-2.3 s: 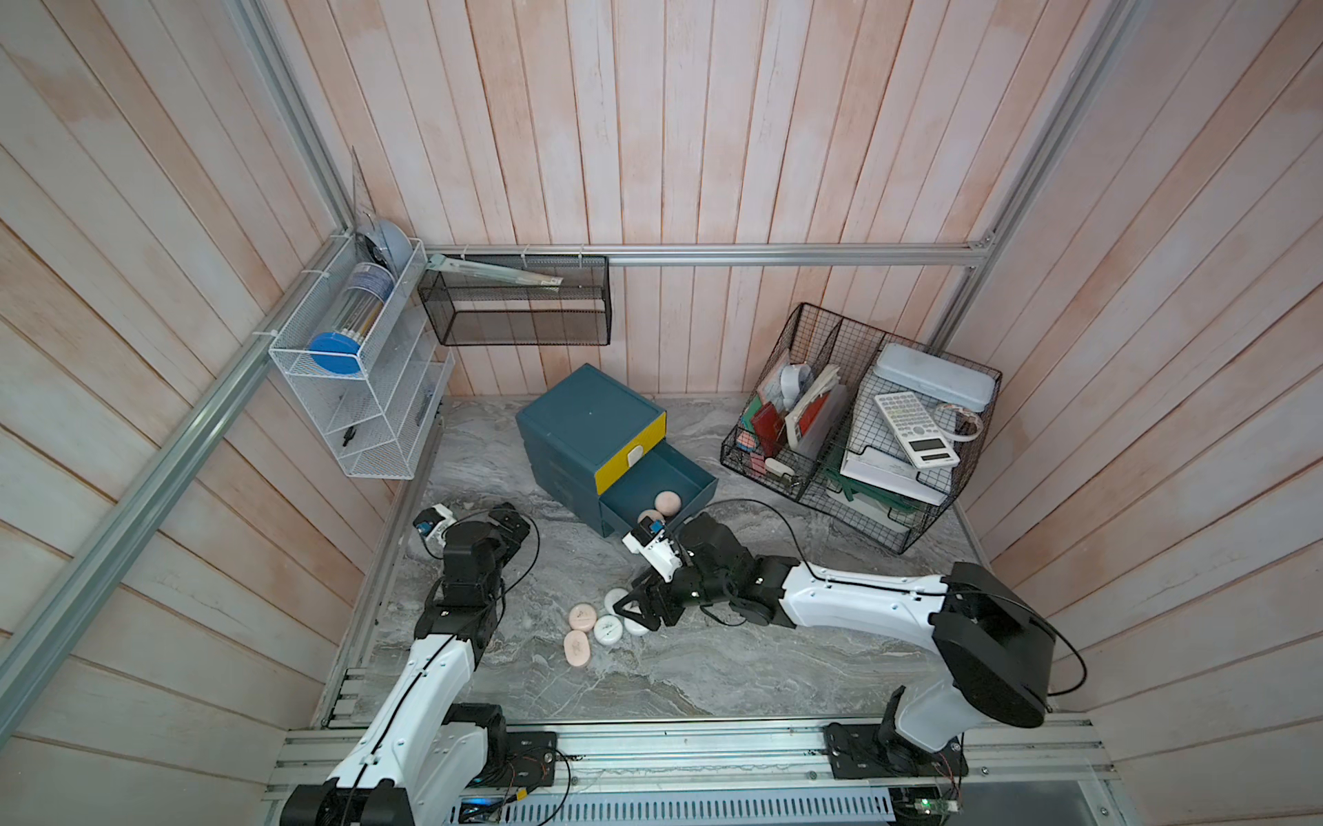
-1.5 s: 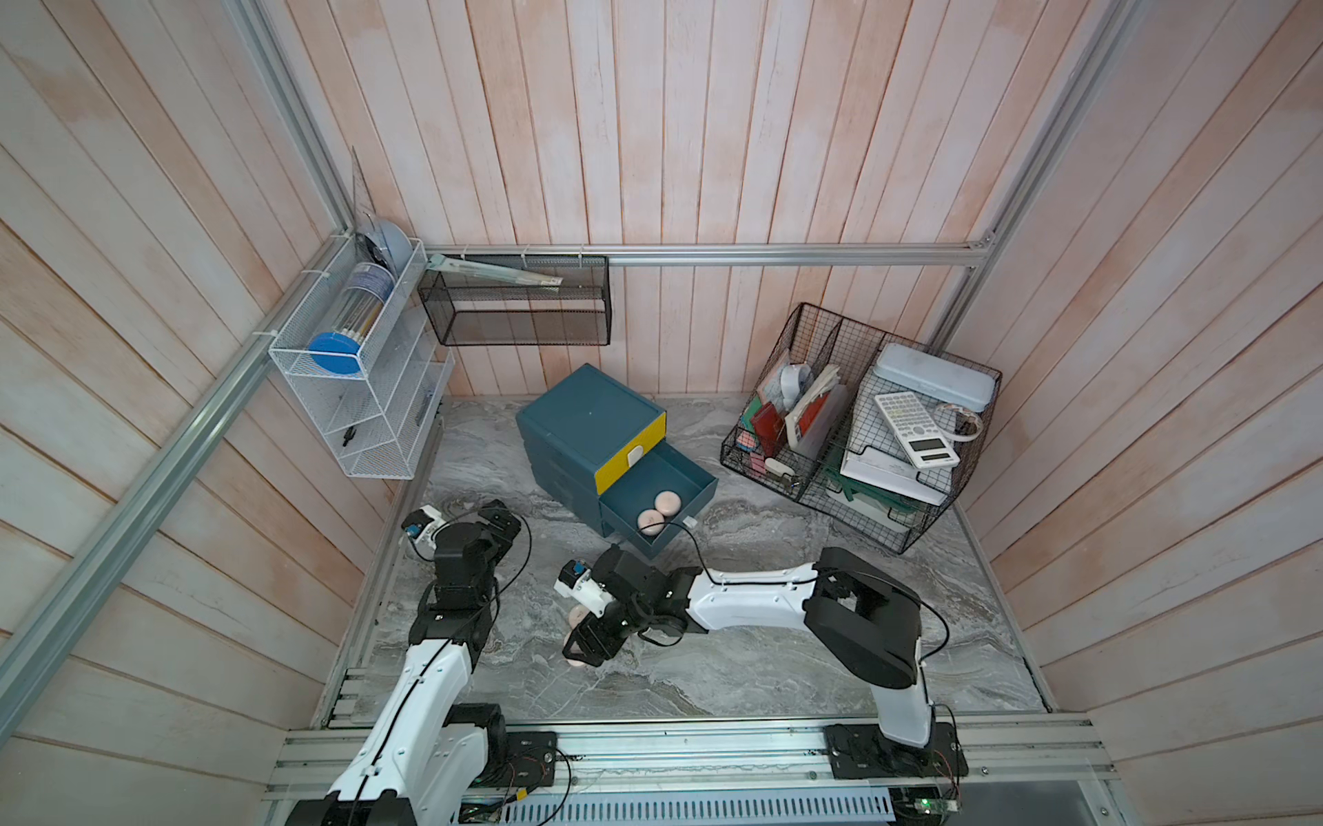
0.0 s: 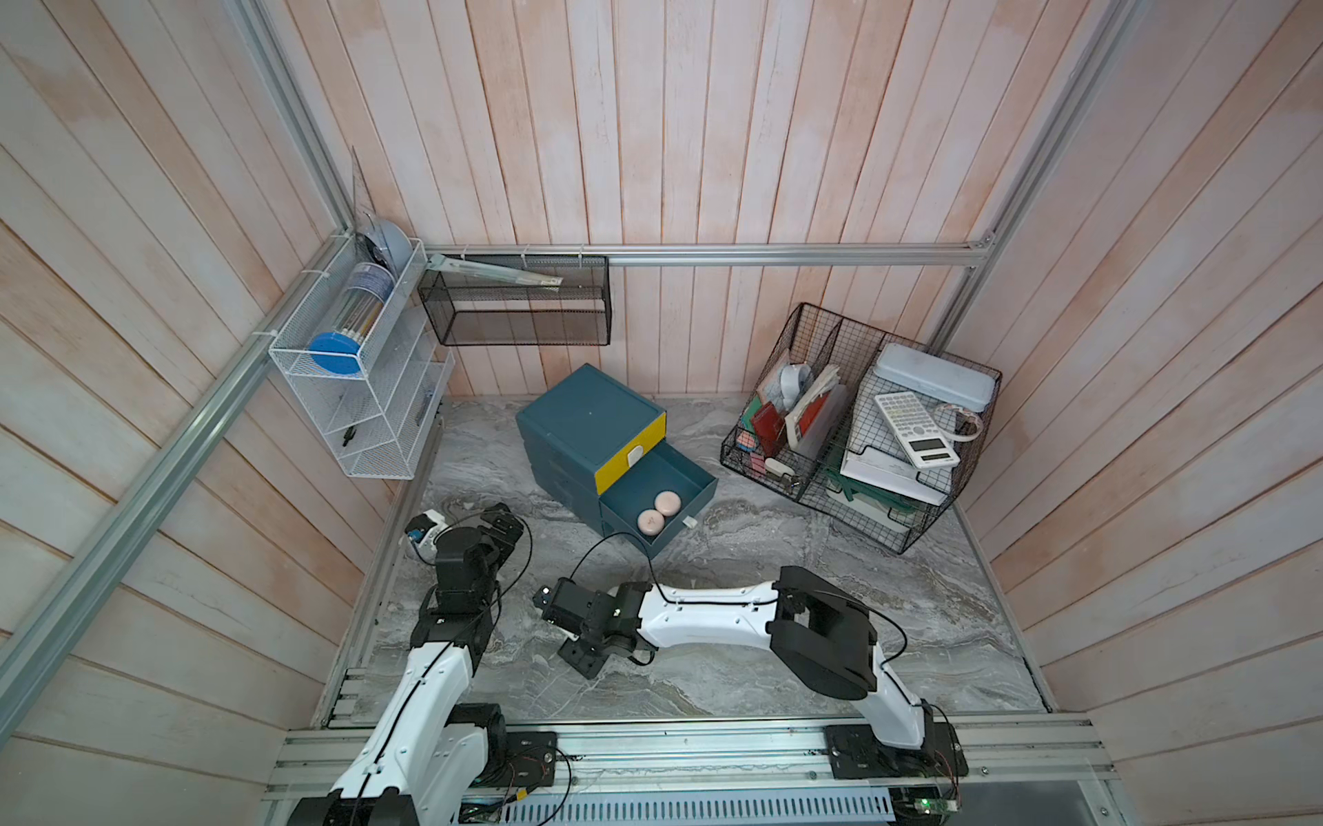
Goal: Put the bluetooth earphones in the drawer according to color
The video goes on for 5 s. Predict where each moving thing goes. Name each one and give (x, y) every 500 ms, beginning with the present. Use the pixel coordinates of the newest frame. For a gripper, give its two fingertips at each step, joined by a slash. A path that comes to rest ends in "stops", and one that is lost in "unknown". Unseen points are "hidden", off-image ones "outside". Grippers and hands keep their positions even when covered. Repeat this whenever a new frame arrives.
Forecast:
pink oval earphone case: hidden hidden (666, 496) (690, 454) (667, 467) (641, 496) stops
robot's left gripper: (474, 545)/(503, 506) (480, 545)/(509, 507) (496, 542)/(523, 510) (504, 538)/(530, 507) (515, 540)/(542, 510) (522, 536)/(553, 507) (535, 554)/(573, 531) (557, 585)/(593, 572) (563, 594)/(598, 585) stops
robot's right gripper: (570, 662)/(587, 637) (585, 639)/(602, 617) (643, 526)/(664, 514) (676, 462)/(698, 456) (661, 457)/(688, 450) (669, 460)/(703, 450) (709, 502)/(752, 488) (734, 518)/(779, 511) (741, 514)/(788, 510) stops

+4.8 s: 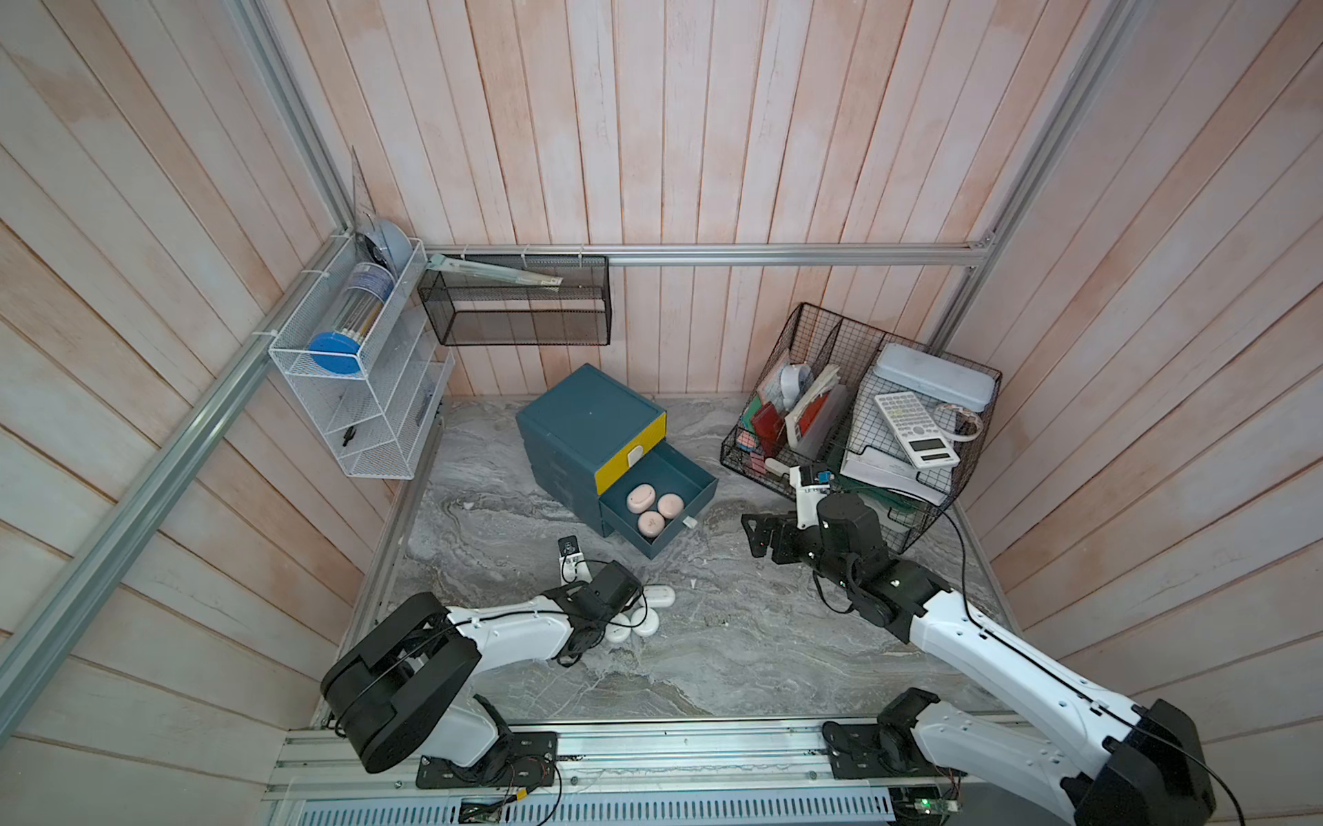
robot's left gripper: (566, 595)/(595, 587) (567, 597)/(592, 590) (561, 609)/(602, 598) (568, 607)/(594, 599) (575, 583)/(597, 577) (576, 557)/(612, 548) (548, 598)/(586, 577) (557, 610)/(591, 590) (567, 609)/(595, 592) (574, 608)/(597, 593) (574, 621)/(607, 600)

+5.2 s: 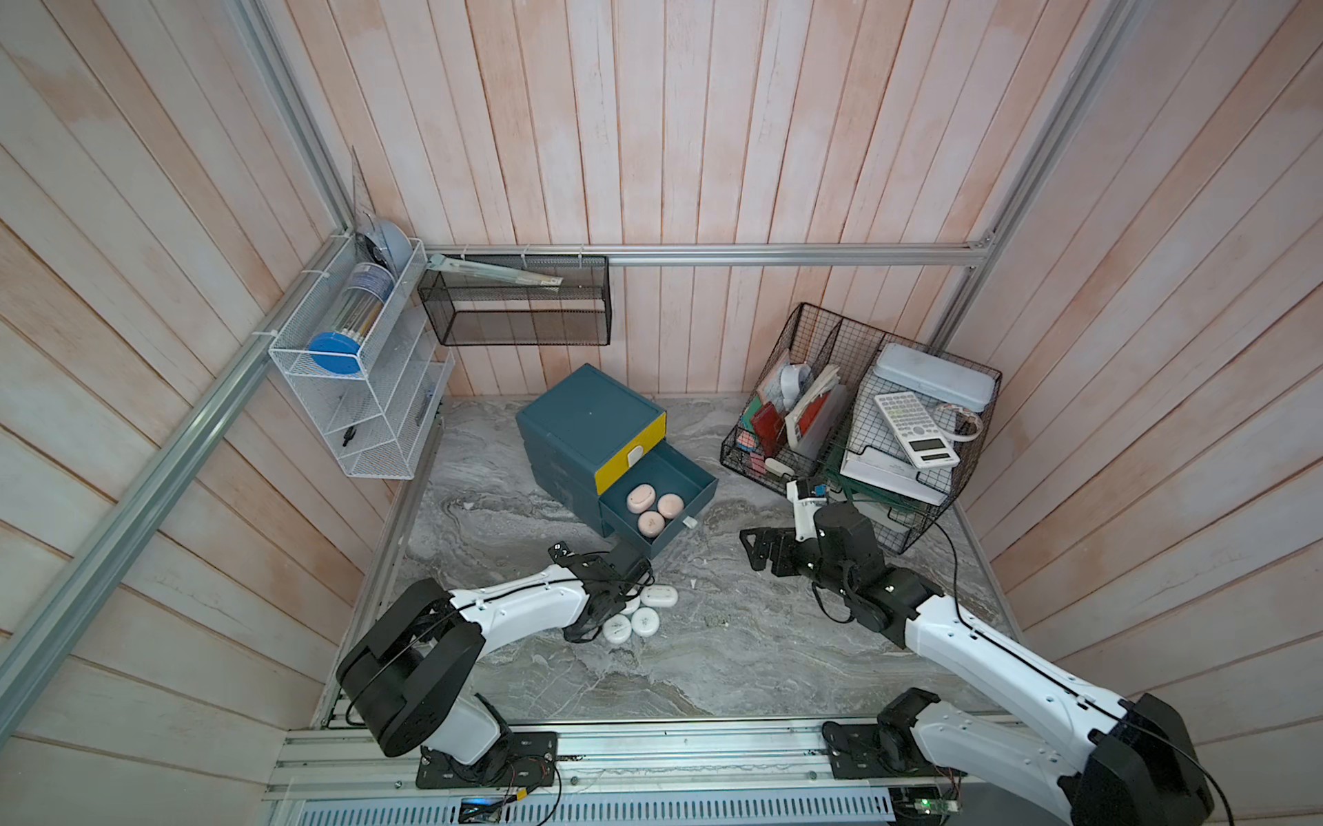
pink round earphone case: hidden hidden hidden hidden hidden (666, 510) (666, 510) (664, 509) (659, 503) (641, 487) (637, 483)
pink round earphone case: (651, 522) (651, 522) (651, 522) hidden hidden (651, 525) (651, 525) (650, 523) (644, 517) (626, 503) (622, 500)
pink round earphone case: (670, 506) (670, 506) (670, 506) (670, 506) hidden (674, 504) (674, 504) (673, 503) (667, 497) (649, 482) (645, 479)
teal drawer: (655, 498) (655, 498) (655, 498) (655, 498) (655, 498) (655, 498) (655, 498) (654, 497) (648, 492) (632, 480) (624, 473)
robot's left gripper: (575, 621)/(604, 602) (577, 619)/(601, 602) (575, 601)/(600, 585) (603, 524)/(630, 511) (637, 487)/(673, 480) (615, 445)/(674, 434) (529, 428)/(584, 407) (536, 453)/(585, 434) (545, 449)/(590, 431) stops
robot's right gripper: (741, 534)/(785, 532) (740, 535)/(784, 533) (740, 535)/(784, 534) (738, 533)/(781, 533) (733, 537)/(774, 538) (727, 540)/(764, 541) (713, 548)/(738, 546) (690, 524)/(705, 525) (676, 503)/(685, 507) (657, 477)/(662, 482) (670, 483)/(675, 488)

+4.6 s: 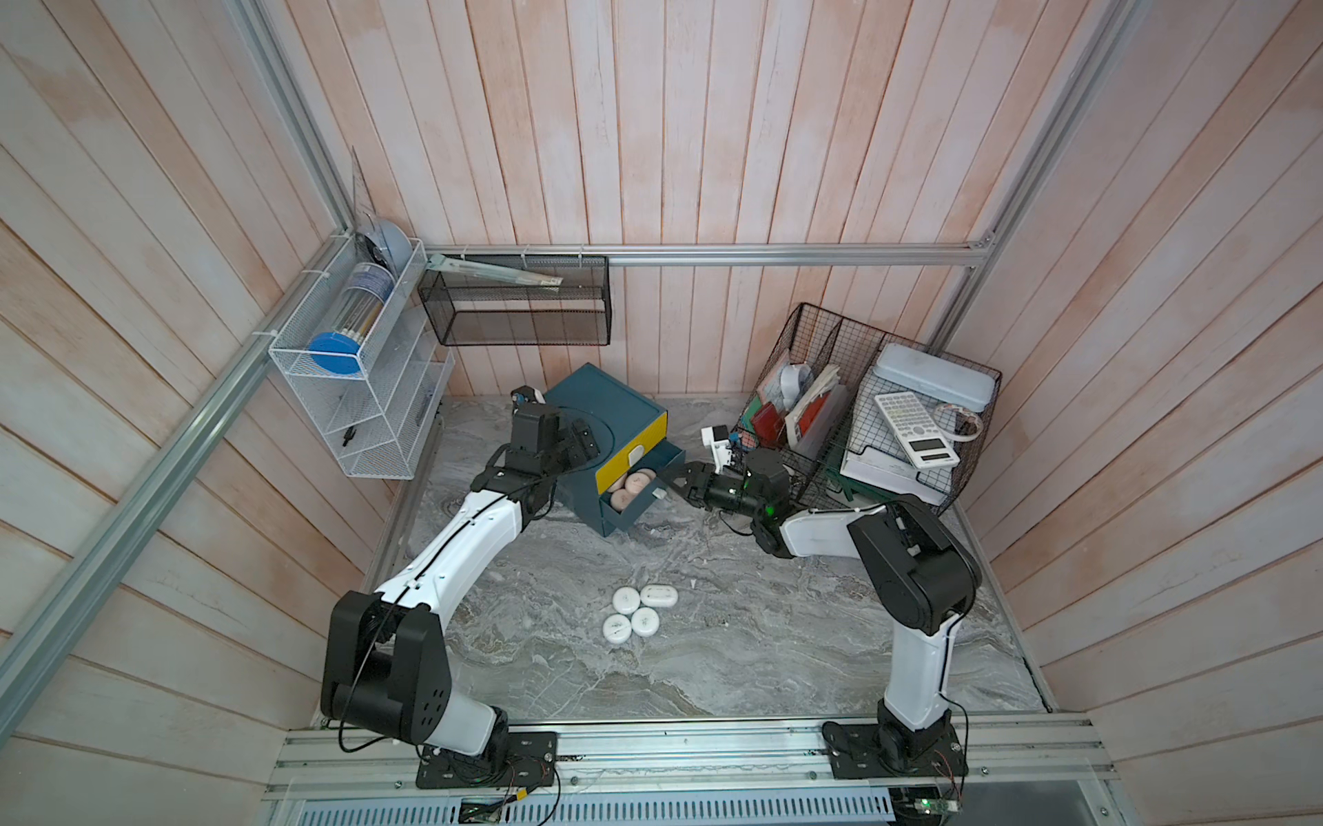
teal drawer: (602, 481) (604, 481) (608, 481) (610, 481) (611, 481) (612, 481) (612, 481) (612, 481) (614, 482) (618, 485) (645, 504)
robot's right gripper: (656, 473)/(660, 478) (669, 487)/(674, 491) (640, 471)/(645, 476) (654, 489)/(660, 496) (652, 492)/(660, 502) (639, 488)/(646, 498) (638, 490)/(645, 501) (638, 502)/(647, 515) (637, 506)/(641, 512) (644, 510)/(645, 511) (671, 531)/(673, 532)

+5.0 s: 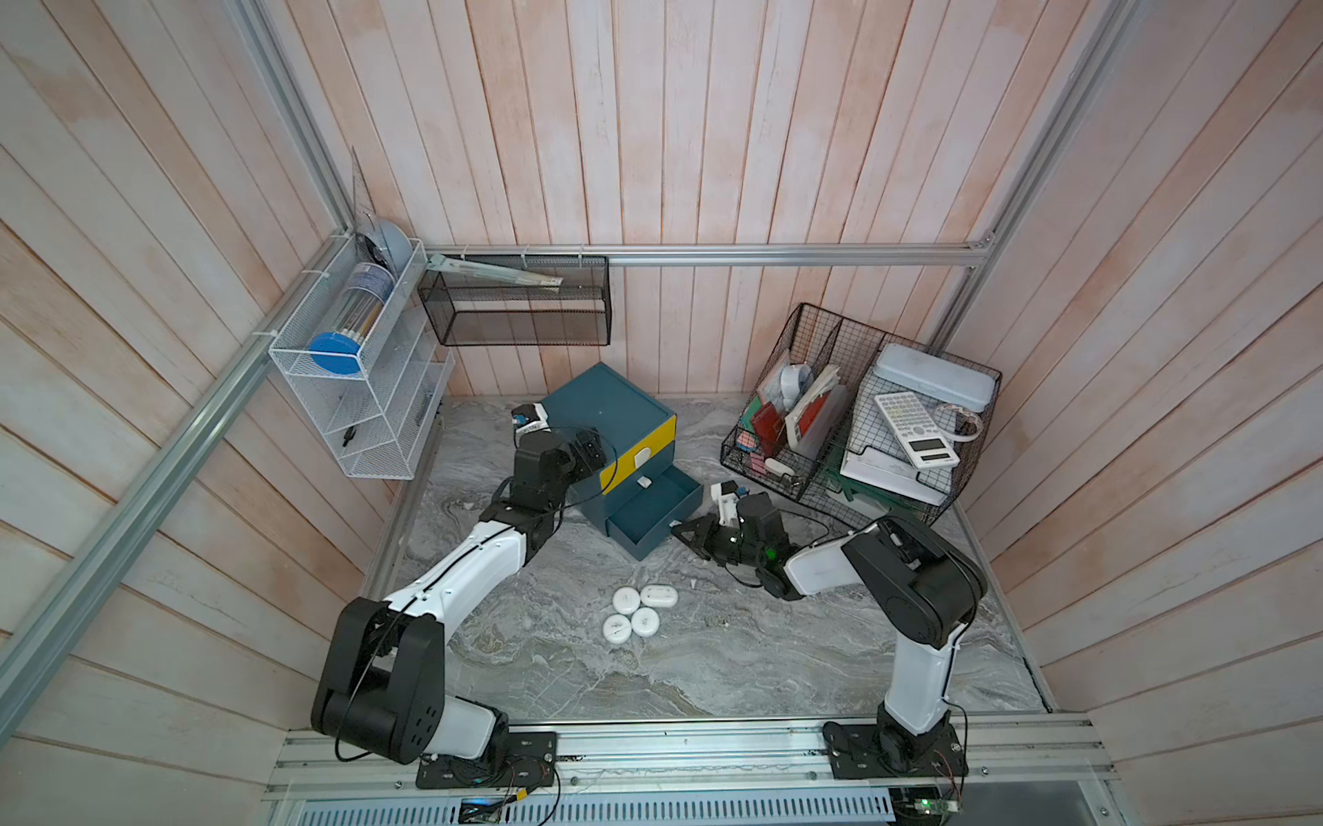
teal drawer: (645, 504) (659, 516) (655, 527) (655, 527) (655, 527) (657, 525) (664, 516) (672, 504) stops
robot's left gripper: (557, 453)/(598, 435) (554, 454)/(595, 436) (546, 473)/(591, 454) (530, 496)/(575, 475) (533, 563)/(563, 538) (568, 550)/(581, 535) (589, 528)/(600, 513) (571, 526)/(590, 505) (547, 543)/(573, 520) (541, 544)/(571, 522) (526, 536)/(562, 512)
robot's right gripper: (671, 531)/(673, 532) (686, 546)/(687, 547) (685, 542)/(698, 546) (683, 558)/(702, 555) (674, 592)/(698, 580) (676, 597)/(702, 583) (675, 596)/(702, 581) (673, 596)/(699, 580) (656, 599)/(682, 581) (648, 618)/(674, 596) (646, 611)/(673, 588)

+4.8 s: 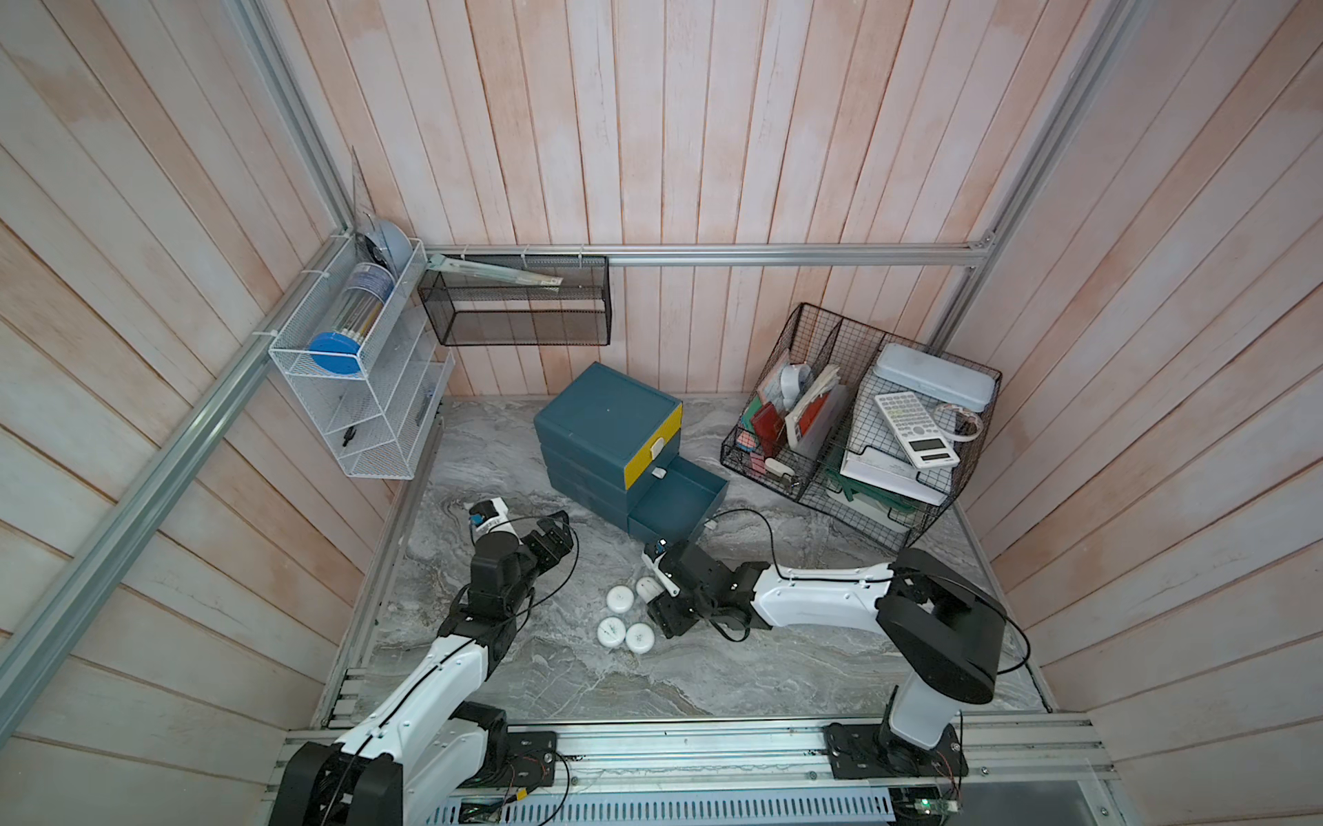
white oval earphone case: (651, 593) (651, 590) (651, 587) (675, 549) (708, 496) (701, 481) (692, 512) stops
robot's left gripper: (532, 537)/(565, 514) (523, 538)/(560, 513) (523, 539)/(560, 514) (523, 541)/(560, 516) (523, 540)/(560, 516) (523, 540)/(560, 516) (528, 543)/(564, 520) (574, 556)/(617, 540) (588, 582)/(635, 577) (597, 594)/(634, 593) (604, 592)/(631, 592)
robot's right gripper: (649, 615)/(677, 592) (645, 606)/(671, 584) (649, 599)/(665, 585) (648, 580)/(666, 567) (707, 500)/(727, 498) (687, 482)/(704, 481) (680, 483)/(704, 483) (716, 511)/(753, 504) (756, 512)/(800, 513) stops

